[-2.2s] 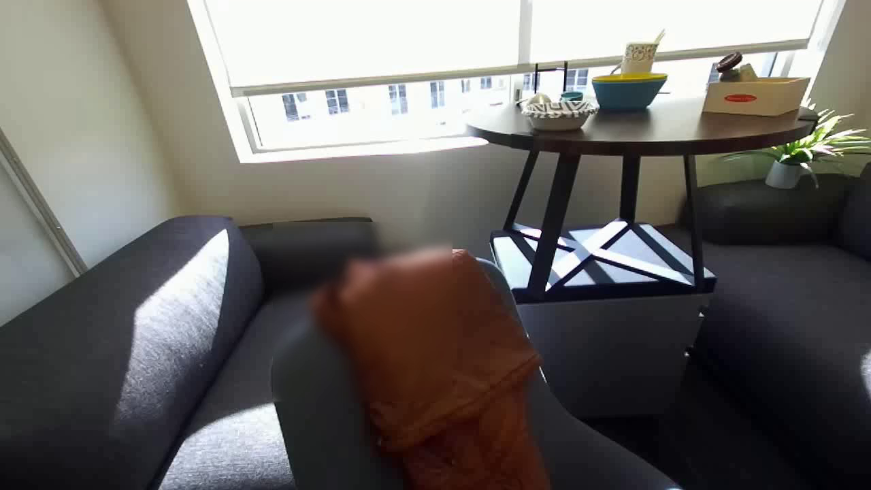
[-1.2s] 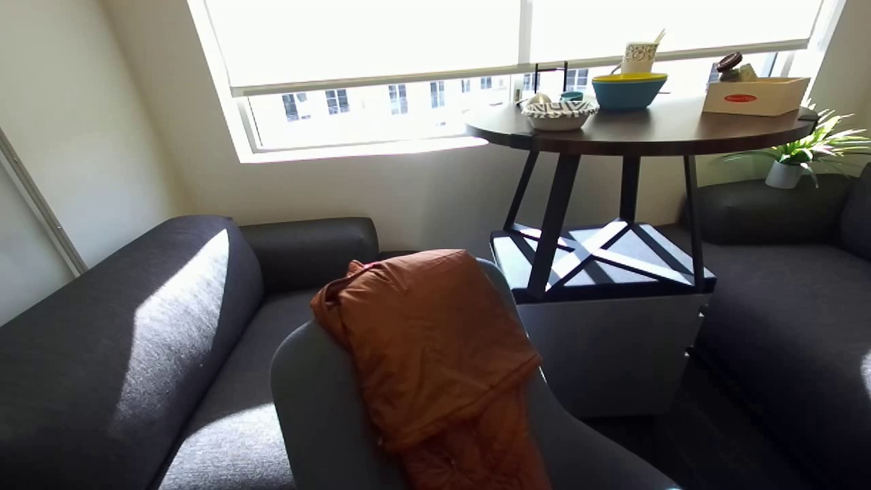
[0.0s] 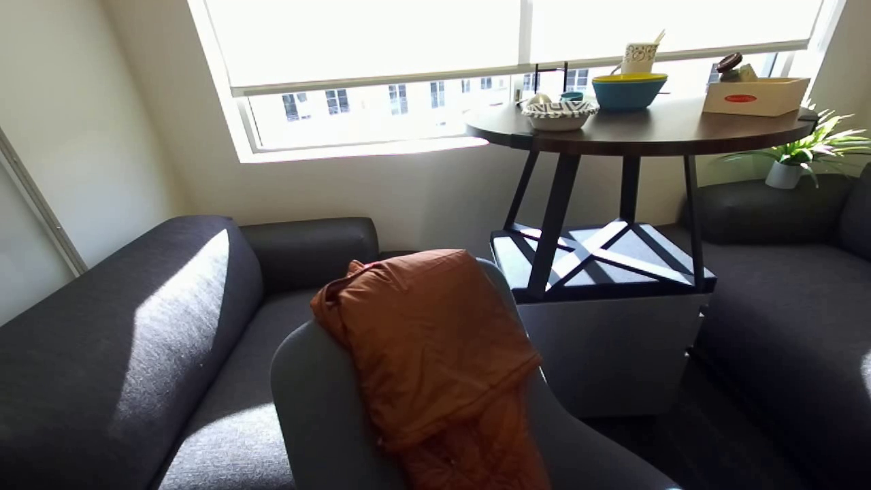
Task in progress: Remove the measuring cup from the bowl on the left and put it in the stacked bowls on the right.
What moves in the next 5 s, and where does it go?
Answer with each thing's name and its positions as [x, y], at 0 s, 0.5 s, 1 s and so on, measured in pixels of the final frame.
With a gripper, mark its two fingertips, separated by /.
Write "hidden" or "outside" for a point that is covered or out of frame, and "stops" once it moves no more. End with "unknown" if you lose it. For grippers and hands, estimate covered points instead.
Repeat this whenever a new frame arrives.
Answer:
gripper: outside outside outside outside outside outside [625, 19]/[579, 19] [607, 53]/[567, 52] [604, 59]/[565, 58] [591, 95]/[555, 91] [584, 99]/[551, 93]

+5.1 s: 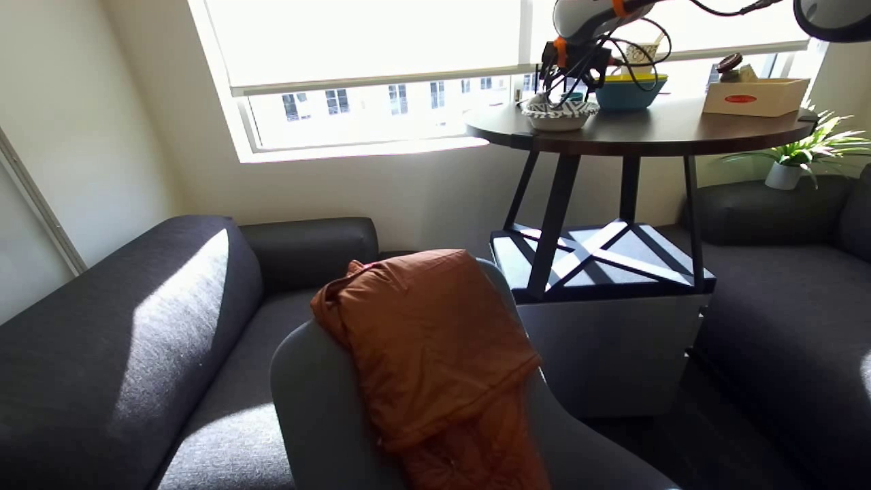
teal measuring cup: [572, 99] [572, 100] [573, 100] [573, 101] [573, 101] [571, 102] [570, 101] [569, 79] [586, 47] [621, 27] [641, 22]
gripper: [585, 99]/[551, 94] [591, 102]/[556, 102] [599, 105]/[563, 106] [595, 100]/[559, 100] [588, 105]/[553, 105] [580, 110]/[558, 109] [573, 110]/[564, 109] [565, 92]/[555, 91] [592, 46]/[580, 46] [649, 15]/[637, 17] [659, 14]/[647, 16]

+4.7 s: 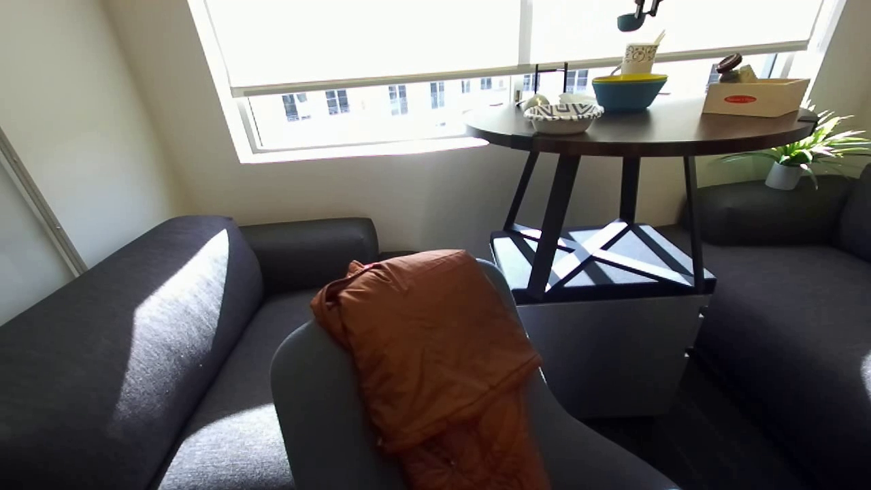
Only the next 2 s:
teal measuring cup: [633, 22] [645, 22] [664, 30] [664, 38] [653, 63]
gripper: [652, 15]/[640, 16] [674, 12]/[663, 15] [702, 16]/[693, 19] [700, 24]/[692, 27] [690, 54]/[684, 56]

